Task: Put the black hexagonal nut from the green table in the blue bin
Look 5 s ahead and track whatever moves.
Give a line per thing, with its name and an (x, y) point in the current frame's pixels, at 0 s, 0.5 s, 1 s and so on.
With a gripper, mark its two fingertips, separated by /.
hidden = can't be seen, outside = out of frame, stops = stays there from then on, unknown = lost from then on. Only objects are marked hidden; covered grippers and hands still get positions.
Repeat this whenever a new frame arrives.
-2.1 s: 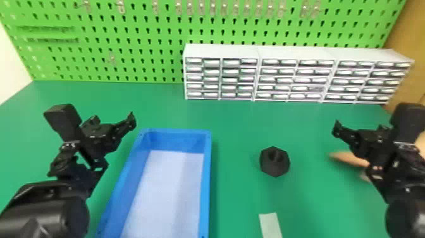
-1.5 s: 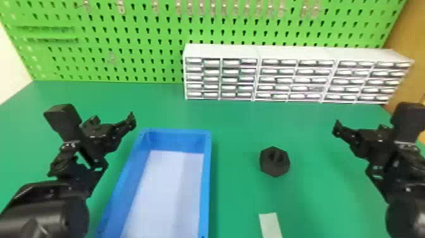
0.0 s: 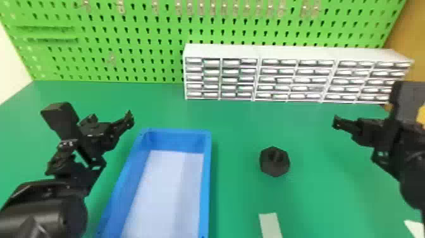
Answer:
robot's right gripper: (335, 117)/(374, 121) (326, 118)/(365, 119) (321, 126)/(359, 126) (315, 136)/(352, 137) (305, 135)/(340, 136) (293, 135)/(326, 134) (288, 142)/(321, 140) (288, 146)/(321, 144) (286, 150)/(318, 149) (285, 151)/(316, 150) (283, 152)/(314, 150)

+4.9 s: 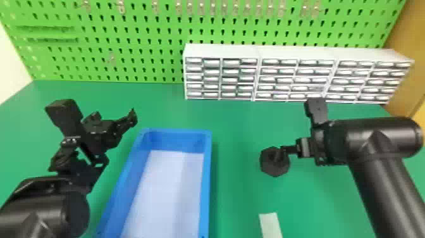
black hexagonal nut: (274, 162) (274, 162) (274, 162) (274, 162) (276, 164) (277, 165) (279, 164) (282, 163) (284, 162) (284, 161) (282, 153)
robot's right gripper: (284, 151)/(314, 149) (283, 153)/(314, 151) (283, 154)/(314, 151) (280, 155)/(310, 153) (280, 158)/(310, 155) (280, 162)/(309, 159) (281, 161)/(307, 158) (286, 160)/(298, 159) (289, 159)/(296, 158) (288, 159)/(296, 158) (288, 153)/(296, 152)

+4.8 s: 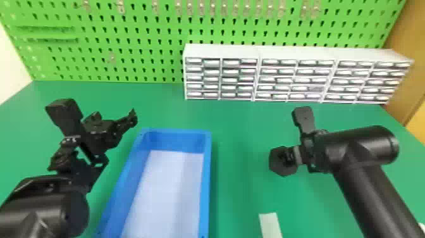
black hexagonal nut: (284, 161) (280, 140) (276, 120) (270, 100) (248, 91) (219, 95) (198, 108) (183, 121) (175, 127) (171, 130) (169, 142)
robot's right gripper: (288, 157)/(295, 156) (291, 146)/(299, 144) (293, 121)/(300, 119) (277, 94)/(285, 92) (253, 81)/(261, 78) (222, 88)/(230, 85) (200, 99)/(208, 96) (186, 113)/(194, 109) (179, 119)/(187, 115) (174, 120)/(181, 116) (168, 126)/(191, 113)

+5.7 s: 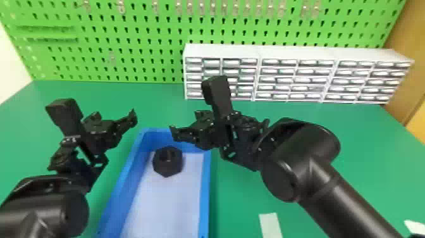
robot's left gripper: (99, 114)/(133, 111) (99, 114)/(133, 111) (97, 116)/(131, 113) (95, 118)/(128, 115) stops
robot's right gripper: (170, 127)/(192, 114) (173, 126)/(195, 114) (209, 114)/(232, 103) (255, 114)/(285, 103) (316, 127)/(350, 128) (330, 135)/(362, 141) (335, 135)/(365, 142) (332, 134)/(362, 139) (335, 122)/(370, 121) (337, 129)/(371, 131) (334, 131)/(367, 133)

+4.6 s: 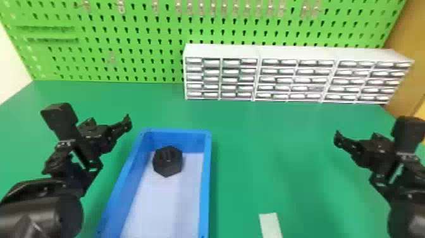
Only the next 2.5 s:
robot's right gripper: (336, 131)/(370, 133) (334, 131)/(367, 133) (331, 130)/(363, 132) stops

